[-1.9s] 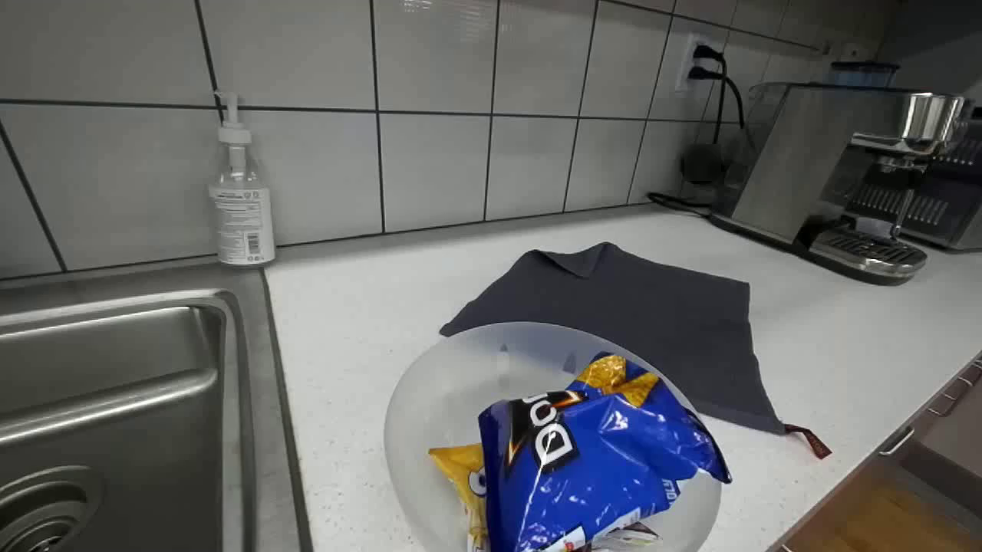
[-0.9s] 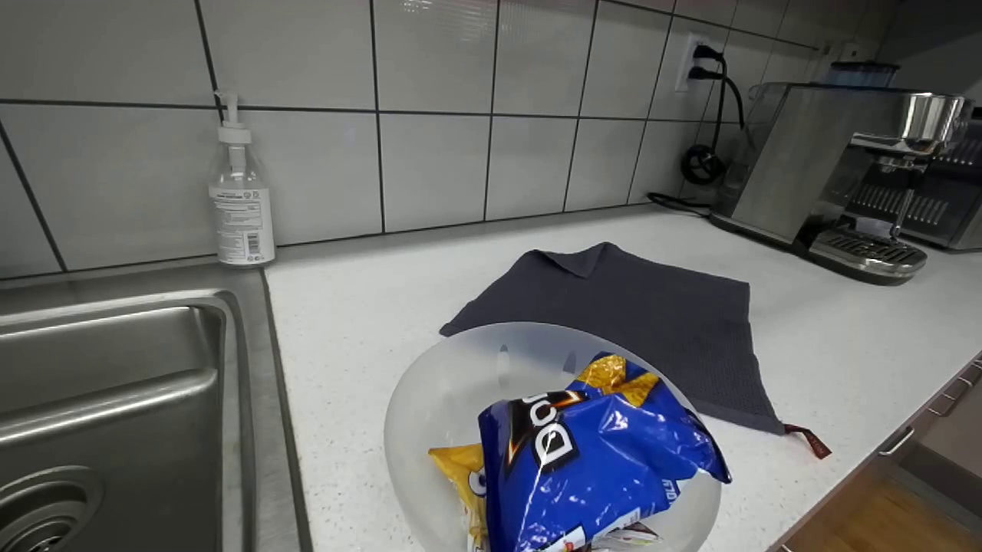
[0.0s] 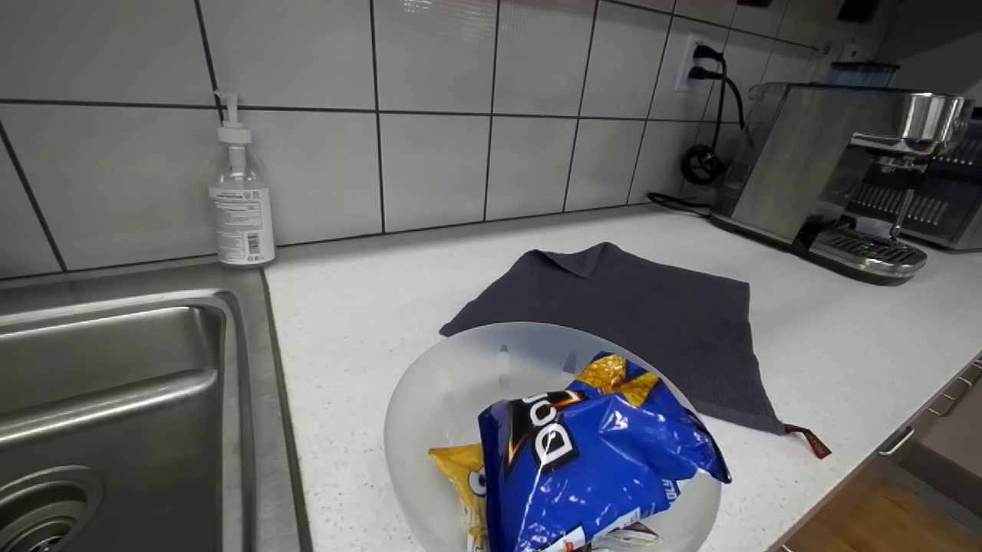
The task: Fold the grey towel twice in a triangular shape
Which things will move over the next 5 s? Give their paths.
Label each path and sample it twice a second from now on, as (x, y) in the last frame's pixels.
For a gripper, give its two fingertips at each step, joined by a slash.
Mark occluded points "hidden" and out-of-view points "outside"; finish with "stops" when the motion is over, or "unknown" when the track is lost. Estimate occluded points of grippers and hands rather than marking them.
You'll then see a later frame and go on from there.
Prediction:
gripper: (844, 18)/(757, 6) (804, 80)/(722, 76) (770, 136)/(693, 136) (747, 178)/(672, 178) (711, 200)/(640, 199) (677, 212)/(610, 208) (654, 222)/(590, 217) (633, 232)/(572, 225) (615, 246)/(557, 236) (610, 256)/(556, 244) (606, 266)/(554, 254)

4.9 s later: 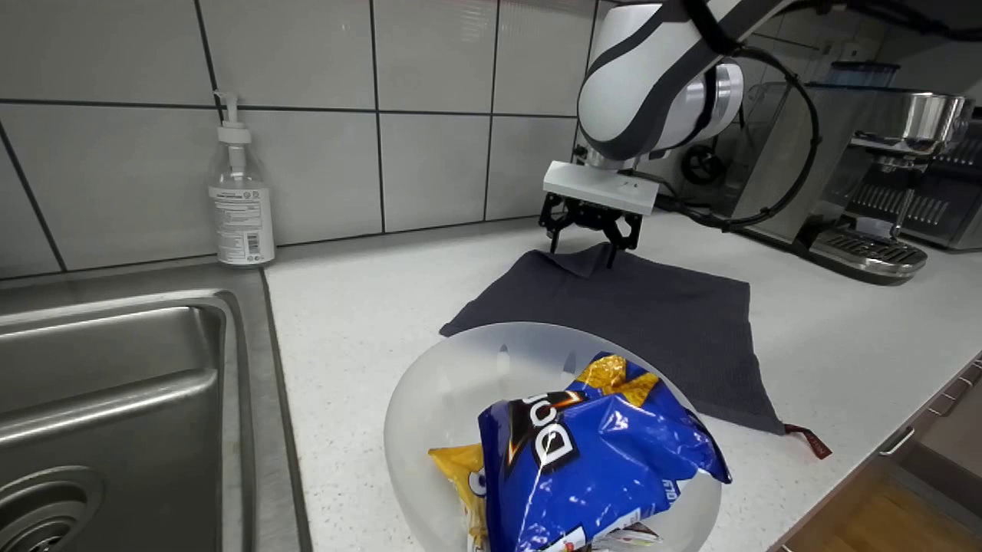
grey towel: (629, 319) (629, 319) (629, 319) (629, 319) (629, 319) (621, 315) (614, 311) stops
gripper: (607, 264)/(555, 252) (598, 265)/(548, 252) (593, 260)/(543, 246) (589, 257)/(540, 242) (588, 261)/(540, 246) (577, 259)/(545, 249) (563, 254)/(559, 252) (566, 248)/(563, 247) (569, 234)/(565, 233) (577, 228)/(575, 227) (597, 231)/(595, 230)

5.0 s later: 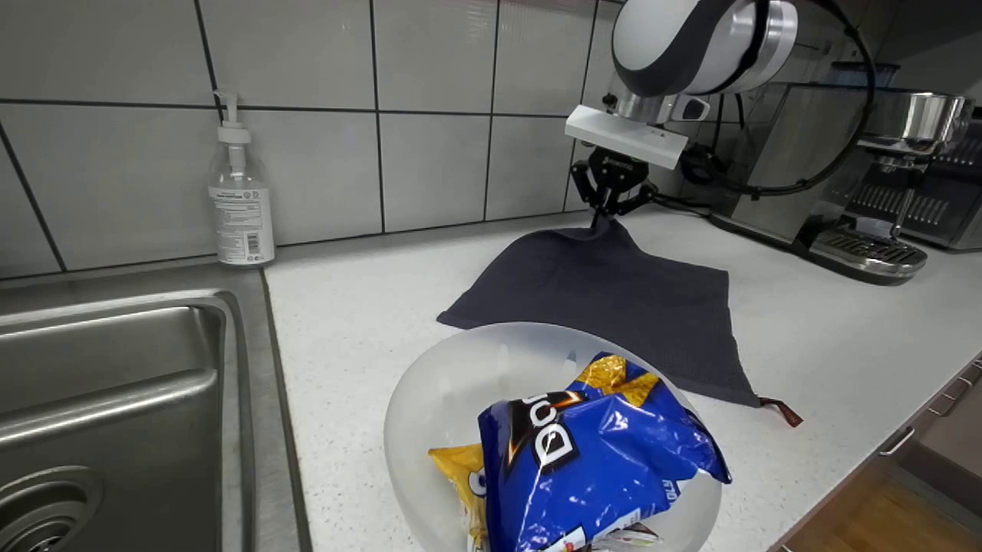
grey towel: (612, 307) (616, 310) (624, 316) (629, 320) (633, 324) (637, 327) (642, 328) stops
gripper: (597, 231)/(595, 230) (624, 240)/(622, 240) (646, 247)/(643, 246) (671, 260)/(669, 259) (692, 273)/(690, 272) (709, 287)/(706, 286) (723, 297)/(721, 296) (729, 302)/(726, 301) (749, 307)/(708, 294) (777, 302)/(694, 278) (785, 293)/(704, 268)

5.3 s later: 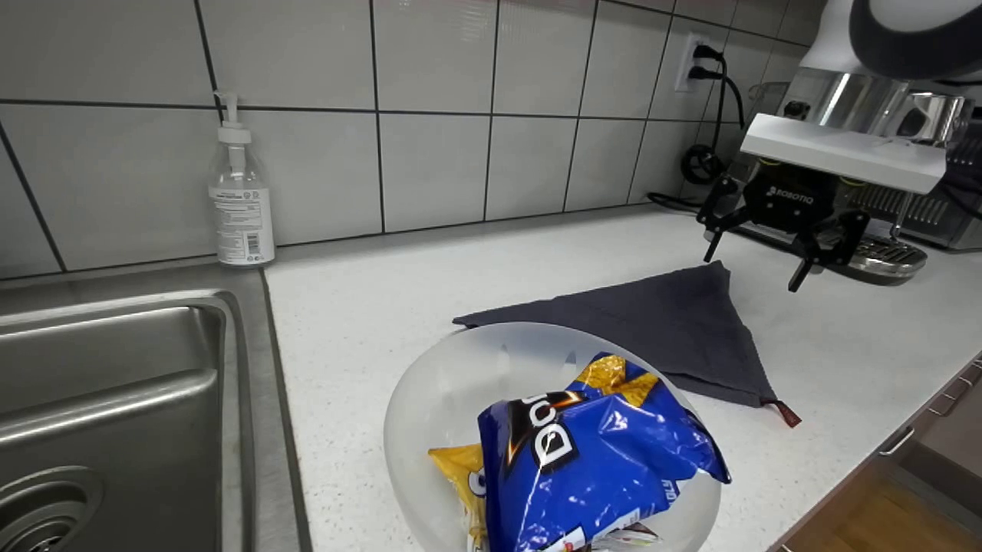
gripper: (789, 287)/(710, 262) (790, 284)/(719, 260) (776, 277)/(711, 256) (764, 273)/(704, 254) (749, 271)/(692, 252) (743, 273)/(687, 255) (739, 275)/(685, 258) (720, 274)/(696, 266) (705, 270)/(703, 269) (697, 259)/(696, 259) (692, 251)/(690, 251)

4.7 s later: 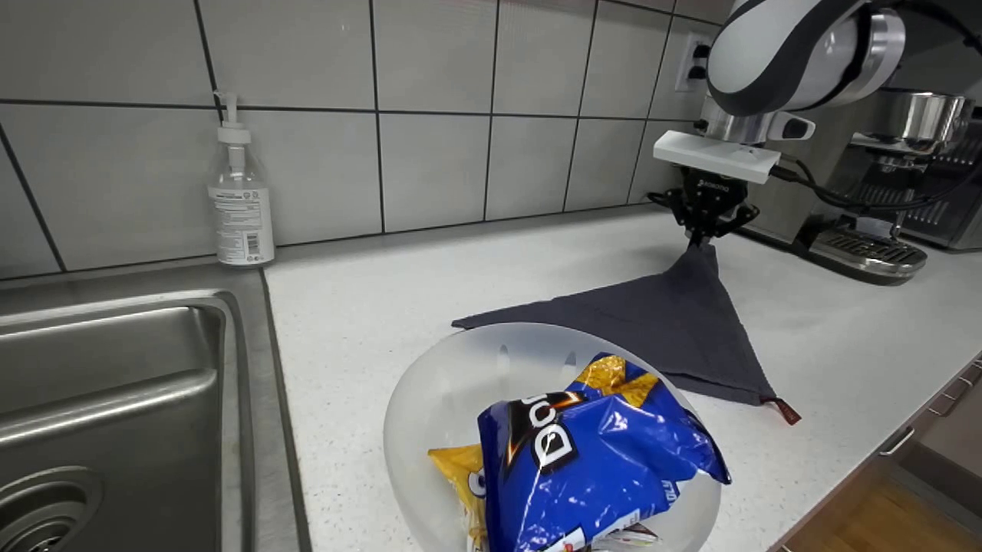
grey towel: (649, 330) (649, 327) (649, 326) (649, 325) (649, 325) (648, 327) (645, 328) (640, 330) (636, 332) (629, 334) (620, 336)
gripper: (695, 254)/(694, 254) (689, 249)/(687, 248) (682, 244)/(681, 243) (673, 240)/(671, 239) (659, 244)/(657, 243) (646, 250)/(644, 250) (629, 255)/(627, 254) (614, 258)/(612, 257) (597, 259)/(595, 258) (575, 259)/(573, 258) (551, 260)/(549, 259)

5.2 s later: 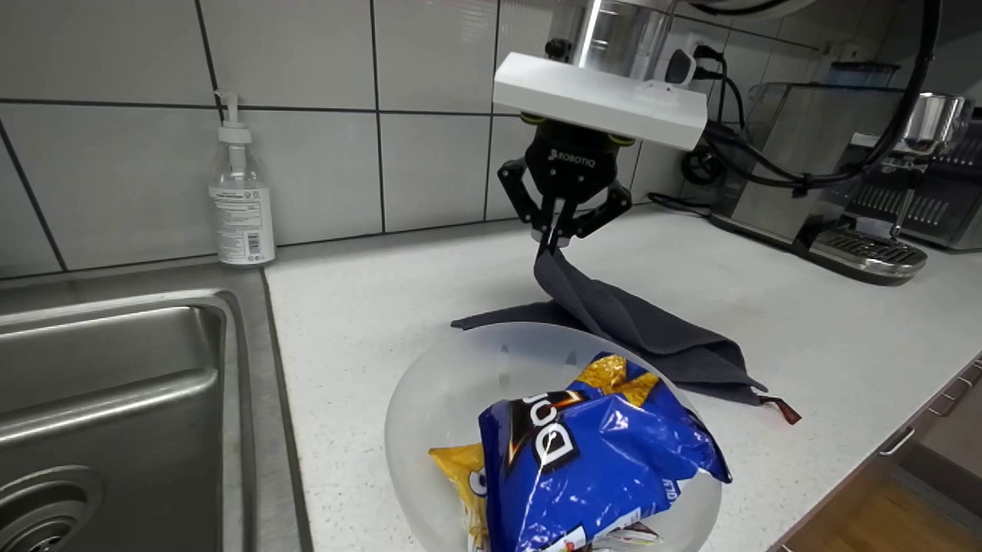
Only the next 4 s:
gripper: (544, 262)/(542, 261) (539, 268)/(522, 264) (562, 266)/(499, 251) (578, 261)/(501, 242) (602, 254)/(527, 234) (647, 242)/(572, 223) (699, 232)/(622, 214) (753, 225)/(672, 208) (817, 232)/(731, 215)

